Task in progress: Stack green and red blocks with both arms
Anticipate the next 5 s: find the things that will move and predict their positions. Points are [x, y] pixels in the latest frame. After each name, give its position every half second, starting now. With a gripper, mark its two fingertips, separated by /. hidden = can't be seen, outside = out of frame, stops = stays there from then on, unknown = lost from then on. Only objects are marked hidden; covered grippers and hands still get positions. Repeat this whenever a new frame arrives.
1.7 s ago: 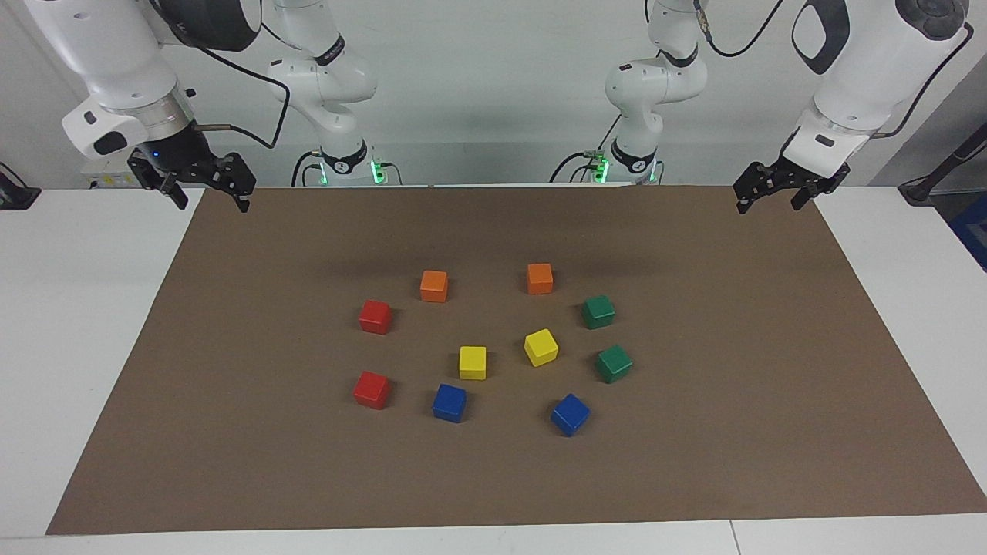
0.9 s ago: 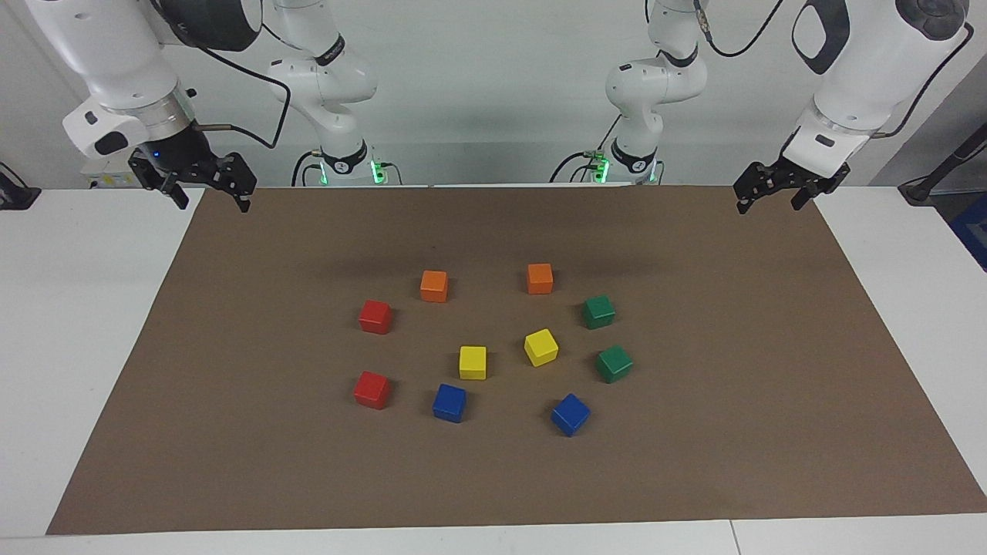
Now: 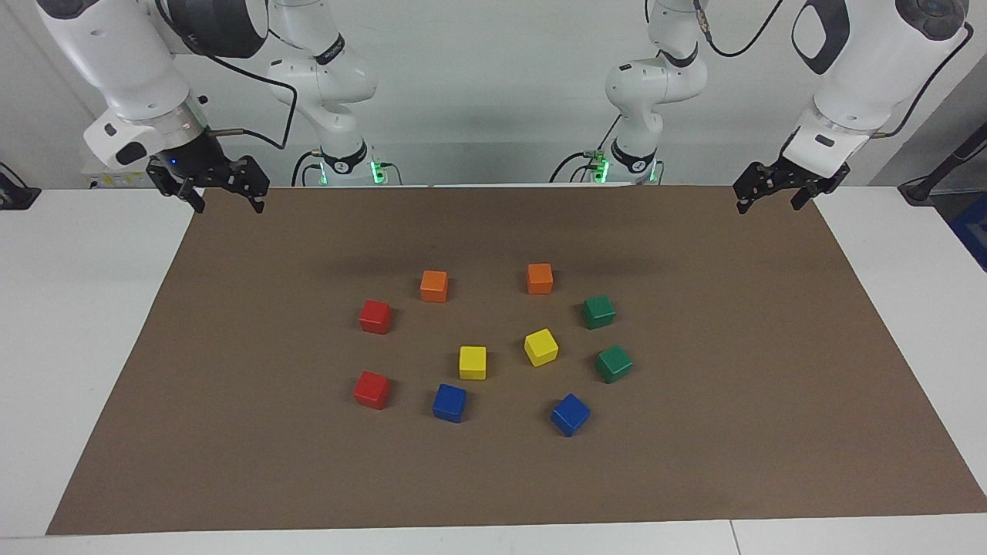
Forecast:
red block: [375, 316] [375, 316] [375, 316] [375, 316] [375, 316] [375, 316] [375, 316] [364, 318] [347, 322] [295, 337] [279, 351]
green block: [598, 311] [598, 311] [598, 311] [598, 311] [598, 311] [598, 311] [598, 311] [634, 315] [695, 320] [725, 334] [726, 338]
robot's left gripper: [745, 208]/[795, 204] [745, 208]/[795, 204] [724, 211]/[774, 205] [638, 250]/[686, 245] [606, 295]/[646, 286] [590, 316]/[624, 301] [582, 320]/[614, 307] [601, 313]/[623, 308] [704, 321]/[729, 318] [718, 340]/[742, 337] [712, 341]/[745, 338]
robot's right gripper: [241, 219]/[291, 224] [324, 268]/[365, 282] [341, 303]/[378, 319] [357, 306]/[396, 316] [351, 307]/[390, 316] [353, 312]/[391, 321] [353, 312]/[391, 321] [362, 317]/[384, 323] [345, 321]/[368, 325] [272, 336]/[298, 338] [266, 354]/[291, 355]

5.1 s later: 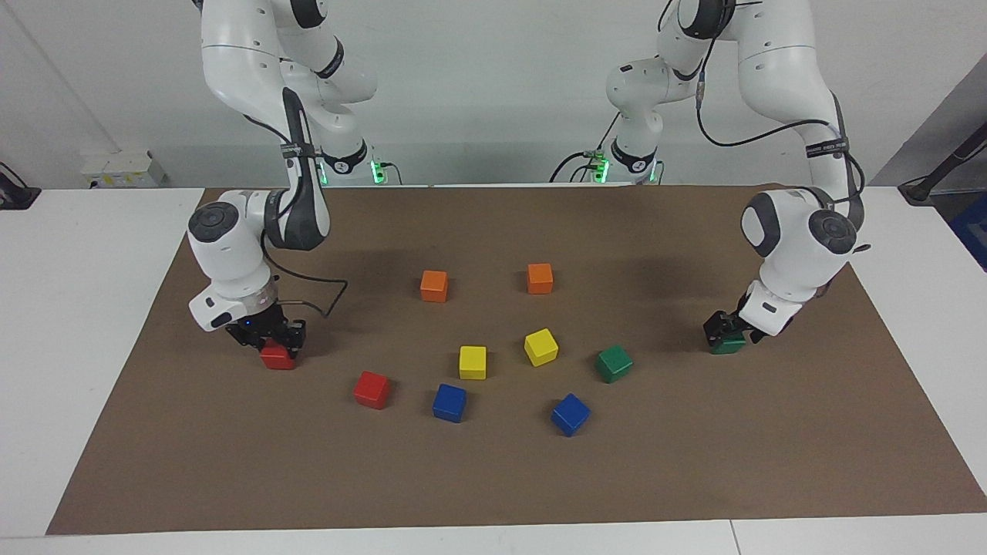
red block: [372, 390] [372, 390] [372, 390] [372, 390] [372, 390] [372, 391] [351, 381] [296, 359] [265, 345] [270, 343] [273, 342]
green block: [614, 364] [614, 364] [614, 364] [614, 364] [614, 364] [633, 354] [703, 334] [751, 324] [739, 328] stops
robot's left gripper: [715, 342]/[753, 338] [641, 350]/[680, 334] [619, 376]/[651, 352] [613, 381]/[645, 359] [607, 380]/[639, 359] [617, 377]/[636, 365] [719, 338]/[745, 333] [733, 335]/[760, 334] stops
robot's right gripper: [266, 354]/[292, 355] [265, 342]/[311, 348] [325, 366]/[369, 378] [341, 381]/[384, 394] [343, 391]/[386, 404] [351, 392]/[391, 405] [353, 390]/[377, 398] [263, 357]/[291, 360] [255, 355]/[281, 357] [259, 352]/[286, 354] [253, 348]/[293, 351]

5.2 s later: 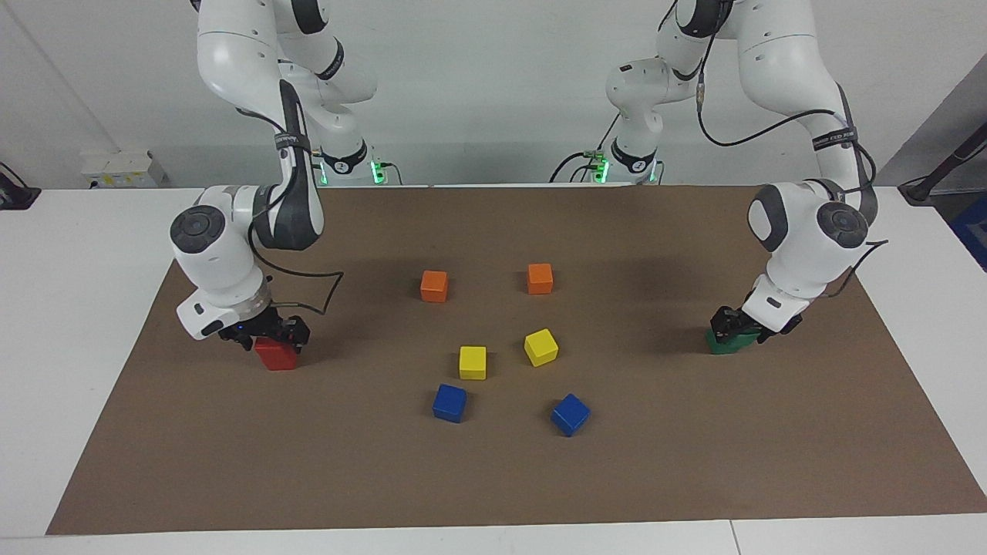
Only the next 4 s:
robot's left gripper: [724, 339]/[758, 338] [737, 309]/[784, 308] [745, 239]/[797, 237] [741, 237]/[789, 234] [732, 226]/[784, 222] [721, 224]/[772, 219] [736, 212]/[784, 206] stops
robot's right gripper: [250, 347]/[296, 350] [237, 322]/[288, 325] [217, 231]/[271, 234] [210, 202]/[266, 205] [204, 198]/[260, 202] stops

